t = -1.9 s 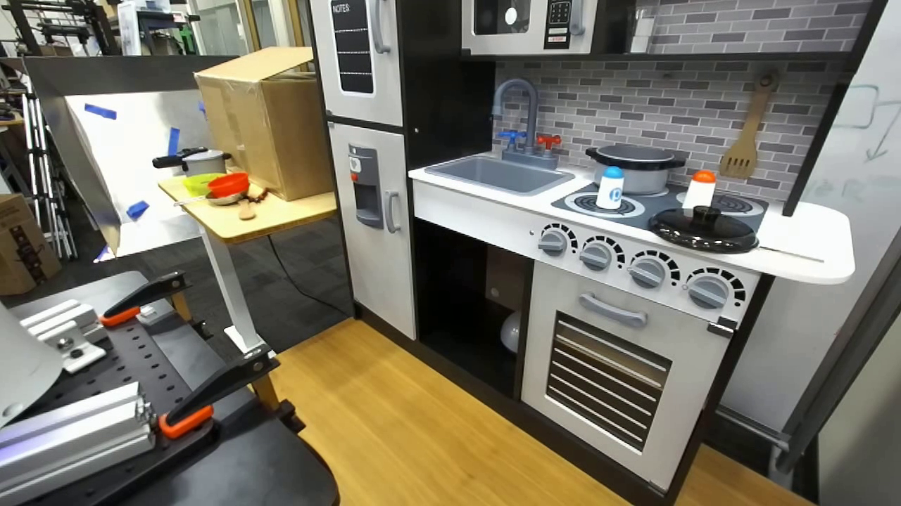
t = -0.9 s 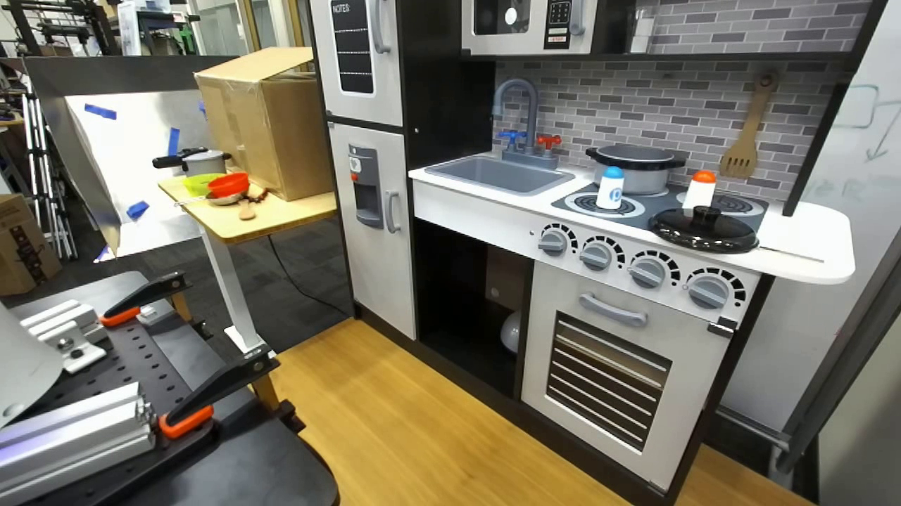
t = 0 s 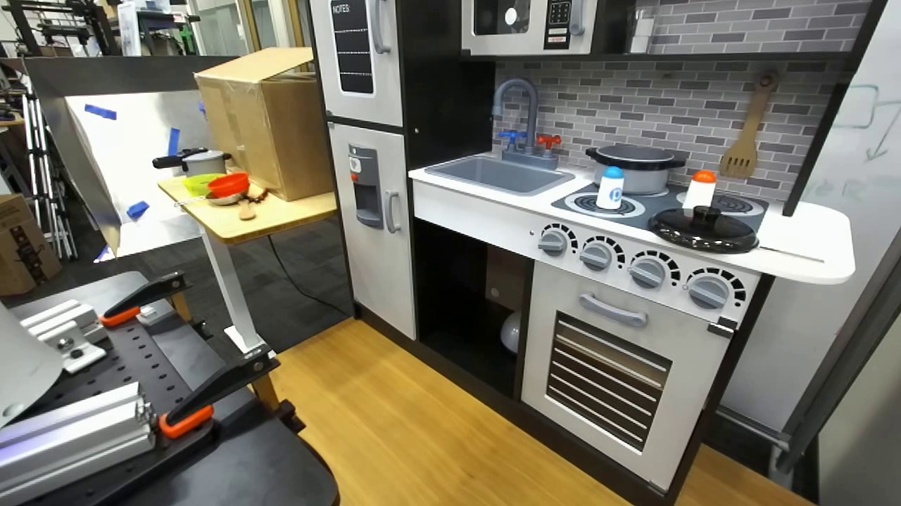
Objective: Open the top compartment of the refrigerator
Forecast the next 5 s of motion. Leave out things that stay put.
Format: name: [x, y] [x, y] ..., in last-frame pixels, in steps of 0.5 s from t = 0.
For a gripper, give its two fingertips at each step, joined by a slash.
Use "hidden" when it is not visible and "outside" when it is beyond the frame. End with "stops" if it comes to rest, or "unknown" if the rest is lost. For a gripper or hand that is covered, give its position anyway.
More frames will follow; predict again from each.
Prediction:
black robot gripper: outside outside [336, 7]/[376, 0] [340, 12]/[379, 5] [340, 18]/[377, 11] [338, 21]/[375, 14] [340, 21]/[376, 14] [341, 21]/[377, 14] [341, 21]/[377, 14] [342, 22]/[379, 15] [350, 28]/[386, 21]

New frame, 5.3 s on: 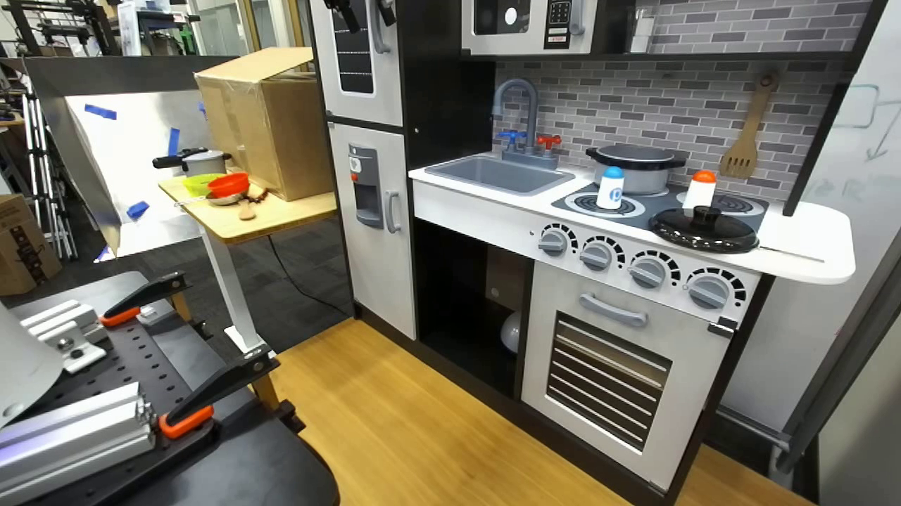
gray refrigerator door with notes board: [358, 51] [358, 51] [358, 51] [358, 51] [353, 51] [347, 51] [341, 51] [330, 51] [322, 51] [311, 51] [298, 51]
black robot gripper: [355, 31]/[390, 24] [371, 32]/[391, 28] [377, 31]/[386, 29] [377, 31]/[386, 29] [368, 30]/[376, 29] [354, 29]/[362, 28] [339, 28]/[348, 27] [318, 27]/[327, 26] [306, 27]/[314, 25] [280, 24]/[290, 22] [262, 21]/[273, 20]

